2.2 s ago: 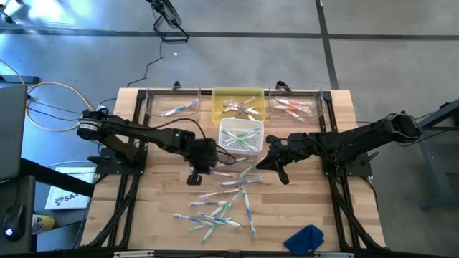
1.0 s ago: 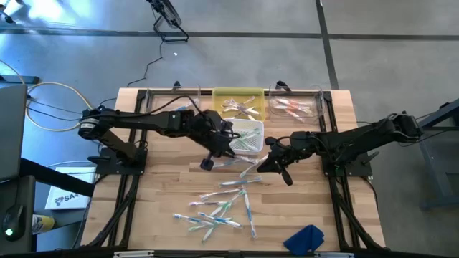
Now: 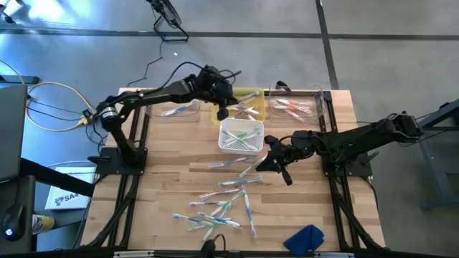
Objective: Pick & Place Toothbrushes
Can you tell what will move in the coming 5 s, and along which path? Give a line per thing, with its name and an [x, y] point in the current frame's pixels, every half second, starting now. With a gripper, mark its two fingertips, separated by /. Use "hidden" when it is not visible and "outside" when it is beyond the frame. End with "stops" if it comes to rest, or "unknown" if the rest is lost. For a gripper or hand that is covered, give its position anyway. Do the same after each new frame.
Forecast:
robot's left gripper: [237, 102]/[237, 102] [235, 105]/[235, 106] [230, 103]/[231, 103] [231, 98]/[234, 104] [235, 98]/[238, 105] [241, 103]/[242, 112] [236, 118]/[235, 128] [223, 127]/[222, 137] [205, 135]/[206, 145] [197, 136]/[199, 146] [198, 141]/[199, 151]
robot's right gripper: [257, 169]/[256, 169] [256, 167]/[256, 167] [256, 167]/[256, 167] [256, 167]/[256, 167] [256, 167]/[256, 167] [256, 167]/[256, 167] [256, 167]/[256, 166] [254, 164]/[254, 163] [260, 152]/[259, 152] [269, 150]/[269, 149] [269, 148]/[269, 148]

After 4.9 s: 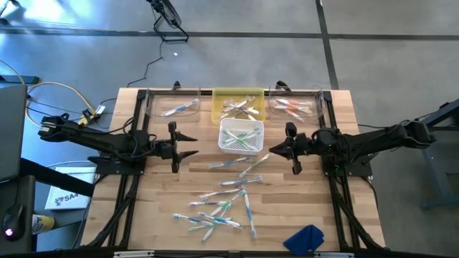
blue and white toothbrush: [229, 163] [229, 163] [229, 163] [229, 163] [229, 163] [229, 163] [229, 163] [229, 163] [231, 165] [230, 164] [210, 140]
robot's left gripper: [198, 141]/[199, 151] [198, 142]/[199, 152] [199, 147]/[198, 157] [209, 155]/[207, 165] [211, 161]/[209, 170] [211, 160]/[209, 169] [215, 161]/[214, 170] [217, 163]/[217, 172] [217, 169]/[216, 171] [216, 166]/[216, 167] [196, 142]/[196, 142]

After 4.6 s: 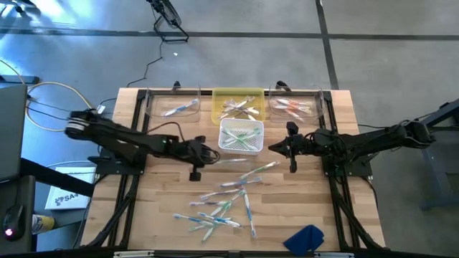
blue and white toothbrush: [228, 161] [203, 133] [180, 107] [176, 104] [177, 100] [179, 100] [180, 104] stops
robot's left gripper: [213, 162]/[213, 163] [187, 134]/[187, 134] [163, 116]/[163, 117] [163, 111]/[163, 112] [165, 103]/[165, 103] [170, 103]/[170, 103] [171, 106]/[173, 108] [171, 102]/[176, 106] [172, 100]/[176, 104] [185, 92]/[189, 98] [214, 109]/[216, 117]

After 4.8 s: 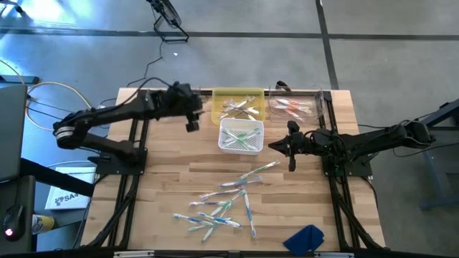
robot's left gripper: [202, 102]/[204, 110] [218, 123]/[219, 131] [219, 143]/[218, 151] [217, 141]/[216, 149] stops
robot's right gripper: [268, 145]/[268, 145] [268, 146]/[268, 146] [268, 146]/[268, 146] [268, 146]/[268, 146] [268, 147]/[268, 147] [268, 151]/[268, 151] [268, 153]/[268, 153] [268, 153]/[268, 153] [268, 156]/[268, 156] [266, 165]/[266, 165] [268, 165]/[268, 163]

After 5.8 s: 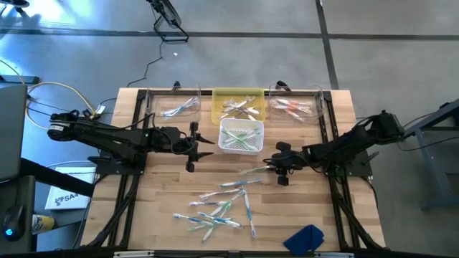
green and white toothbrush: [259, 169] [259, 168] [257, 168] [251, 162] [246, 148] [243, 139] [243, 133] [241, 133] [239, 136] stops
robot's right gripper: [268, 169]/[268, 164] [268, 168]/[268, 167] [266, 171]/[266, 170] [262, 169]/[262, 168] [255, 159]/[255, 158] [255, 142]/[255, 141] [254, 138]/[254, 138] [247, 137]/[248, 136] [247, 139]/[247, 139] [245, 143]/[248, 137] [253, 144]/[253, 142]

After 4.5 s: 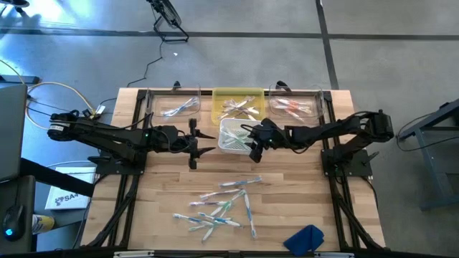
robot's left gripper: [216, 138]/[216, 147] [216, 138]/[216, 147] [216, 139]/[215, 147] [216, 142]/[215, 151] [215, 150]/[214, 158] [217, 155]/[216, 164] [227, 169]/[225, 178] [228, 178]/[227, 186] [228, 180]/[227, 188] [228, 181]/[228, 188] [229, 182]/[229, 184]
robot's right gripper: [245, 143]/[248, 137] [253, 144]/[253, 142] [262, 148]/[262, 148] [270, 152]/[270, 152] stops

